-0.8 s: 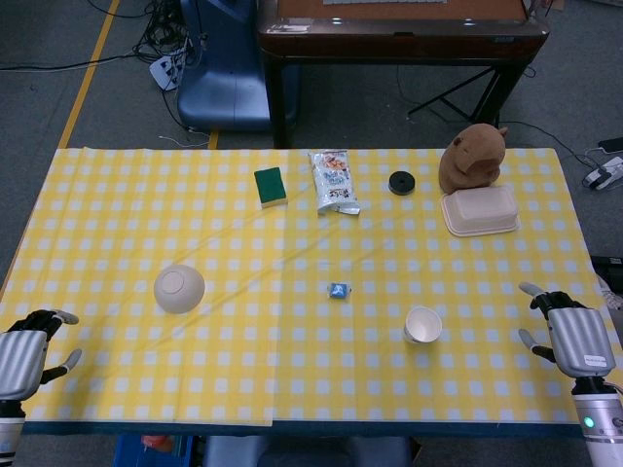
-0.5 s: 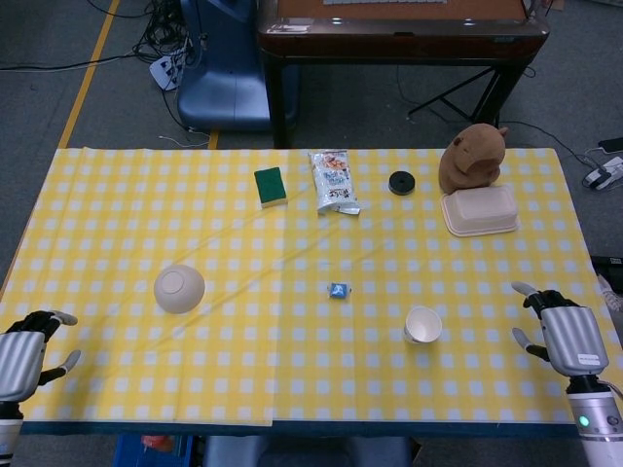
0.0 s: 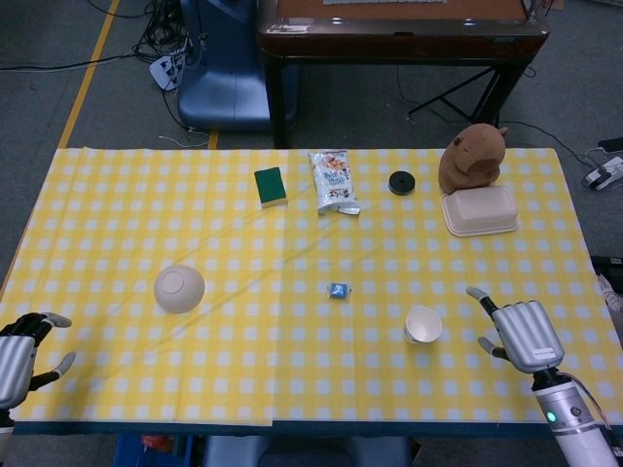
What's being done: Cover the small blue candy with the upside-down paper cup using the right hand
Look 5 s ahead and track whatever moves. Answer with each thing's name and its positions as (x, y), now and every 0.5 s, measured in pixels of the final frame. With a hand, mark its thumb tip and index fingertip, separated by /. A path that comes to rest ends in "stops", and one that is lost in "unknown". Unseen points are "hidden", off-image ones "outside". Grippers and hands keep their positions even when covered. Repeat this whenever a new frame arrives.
white paper cup: (422, 325) (422, 325) (422, 325) (421, 325) (417, 324) (404, 318) (395, 301) (385, 291) (381, 288) stops
left robot hand: (73, 354)/(70, 324) (69, 355)/(66, 324) (66, 355)/(63, 324) (65, 355)/(62, 324) (66, 354)/(63, 323) (65, 353)/(61, 321) (64, 351)/(60, 321) (64, 351)/(59, 321) (61, 350)/(56, 320) (58, 349)/(53, 319) (56, 348)/(50, 317)
right robot hand: (480, 339)/(467, 290) (448, 343)/(430, 296) (426, 345)/(404, 301) (419, 343)/(401, 306) (416, 340)/(407, 312) (406, 331)/(403, 303) (410, 328)/(400, 274) (418, 316)/(401, 271) (402, 305)/(383, 269) (386, 303)/(366, 271) (381, 304)/(360, 277)

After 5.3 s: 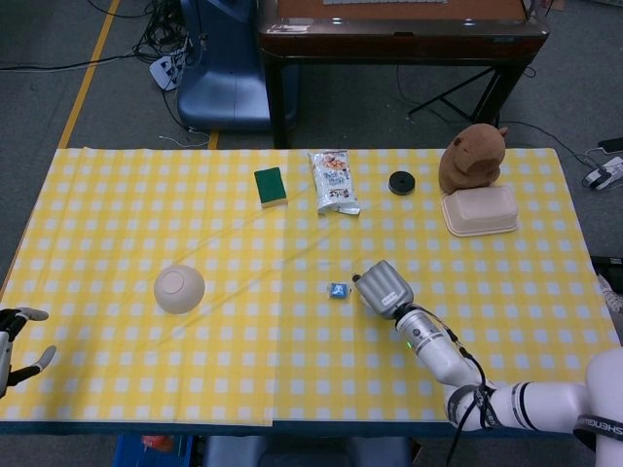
white paper cup: (380, 288) (375, 288) (368, 287) (339, 285) (333, 279) (333, 288) (336, 288) stops
left robot hand: (54, 347)/(48, 316) (52, 347)/(45, 316) (52, 346)/(45, 315) (52, 346)/(45, 315) (46, 346)/(38, 315) (47, 348)/(39, 317) (51, 351)/(46, 319) (51, 351)/(45, 319) (52, 352)/(46, 320) (64, 352)/(60, 323) (79, 355)/(77, 327)
right robot hand: (379, 305)/(357, 281) (374, 305)/(356, 280) (369, 305)/(353, 275) (342, 306)/(335, 276) (337, 295)/(334, 268) (336, 301)/(334, 273) (342, 300)/(340, 273) (344, 300)/(338, 272) (356, 305)/(349, 277) (429, 307)/(423, 284) (484, 316)/(484, 291)

